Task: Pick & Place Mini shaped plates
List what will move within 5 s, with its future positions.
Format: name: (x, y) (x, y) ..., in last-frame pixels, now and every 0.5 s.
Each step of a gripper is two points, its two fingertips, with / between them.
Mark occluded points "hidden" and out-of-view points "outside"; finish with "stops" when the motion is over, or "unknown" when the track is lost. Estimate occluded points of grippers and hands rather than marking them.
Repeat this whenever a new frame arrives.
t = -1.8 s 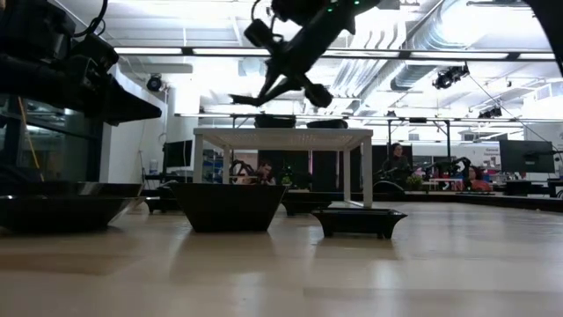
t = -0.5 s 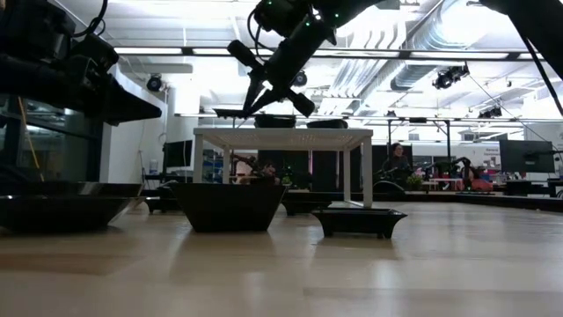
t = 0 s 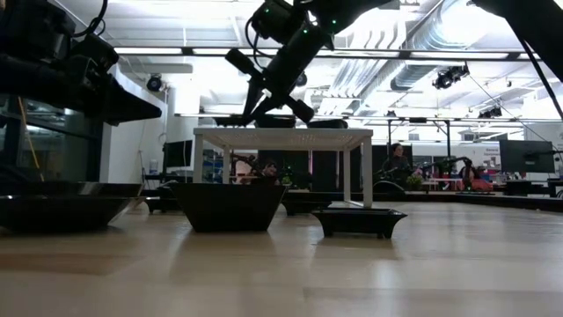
robot's right gripper: (241, 122)/(243, 123) (241, 122)/(243, 123) (243, 123)/(244, 124) (242, 122)/(243, 123) (241, 121)/(242, 122) (242, 121)/(243, 122) (236, 117)/(247, 126) (238, 86)/(251, 97) (305, 91)/(321, 100) (371, 93)/(391, 103) (395, 141)/(422, 155)

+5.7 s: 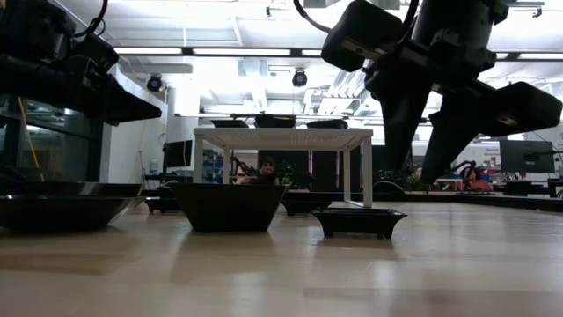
small black footed plate: (359, 222) (359, 222) (358, 222) (357, 222) (361, 222) (351, 180) (295, 103) (248, 69) (226, 89) (222, 107) (225, 114)
robot's right gripper: (395, 172)/(425, 184) (386, 197)/(417, 210) (377, 213)/(408, 226) (378, 218)/(401, 226) (387, 221)/(391, 222) (382, 186)/(382, 186) (304, 85)/(304, 85) (268, 66)/(268, 66) (241, 88)/(241, 88) (237, 104)/(237, 104) (243, 111)/(243, 111)

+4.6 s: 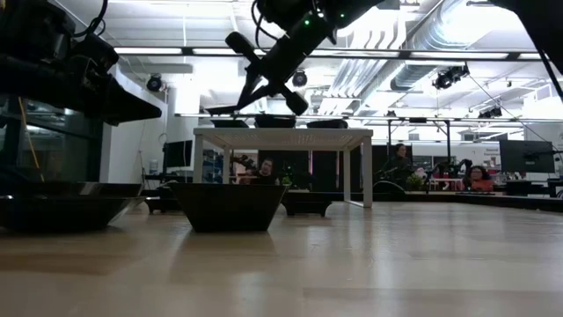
small black footed plate: (222, 110) (225, 114) (227, 117) (227, 118) stops
robot's right gripper: (237, 106)/(237, 106) (243, 111)/(243, 111) (243, 113)/(243, 113) (243, 113)/(243, 113) (241, 111)/(244, 115) (239, 110)/(245, 116) (230, 98)/(237, 105) (215, 77)/(223, 86) (206, 54)/(215, 67) (230, 58)/(240, 73) (326, 111)/(337, 125)

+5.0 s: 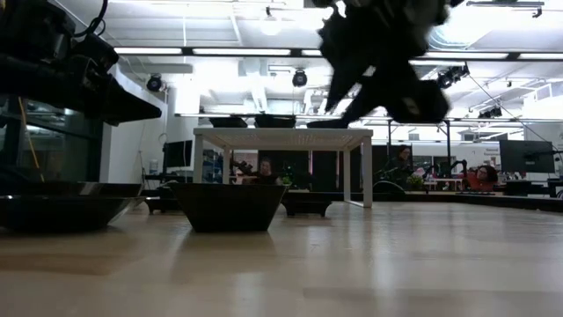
robot's right gripper: (326, 111)/(337, 125) (381, 168)/(396, 178) (375, 180)/(388, 188) (335, 187)/(348, 194) (322, 194)/(334, 201) (324, 196)/(336, 202) (325, 203)/(337, 209) (321, 202)/(333, 208) (316, 209)/(328, 216) (318, 209)/(330, 215) (323, 206)/(329, 209)

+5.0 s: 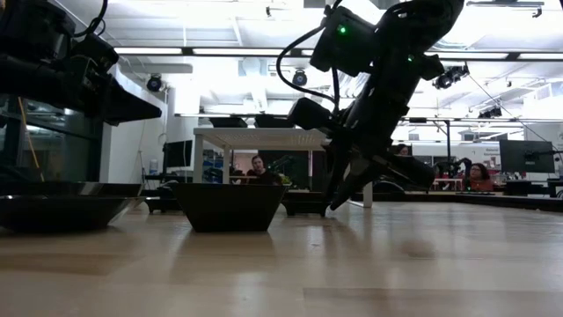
small black footed plate: (306, 207) (304, 206) (301, 201) (299, 176) (288, 136) (268, 112) (247, 89) (228, 92) (224, 108) (224, 115) (225, 118)
robot's right gripper: (323, 206)/(329, 209) (321, 205)/(322, 205) (313, 196)/(313, 196) (324, 171)/(324, 171) (299, 115)/(299, 115) (290, 74)/(290, 74) (266, 67)/(266, 67) (243, 86)/(243, 86) (238, 102)/(238, 102) (240, 108)/(240, 108) (239, 111)/(239, 111)

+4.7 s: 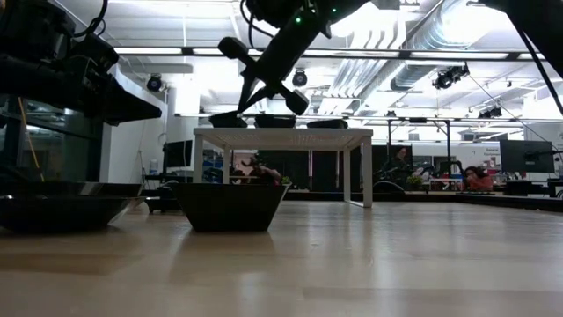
robot's right gripper: (238, 111)/(238, 111) (239, 111)/(239, 111) (237, 110)/(242, 114) (236, 100)/(242, 105) (250, 86)/(259, 91) (297, 77)/(307, 83) (320, 105)/(331, 110) (290, 168)/(303, 172) (273, 173)/(287, 177) (261, 178)/(299, 187) (259, 195)/(290, 202)

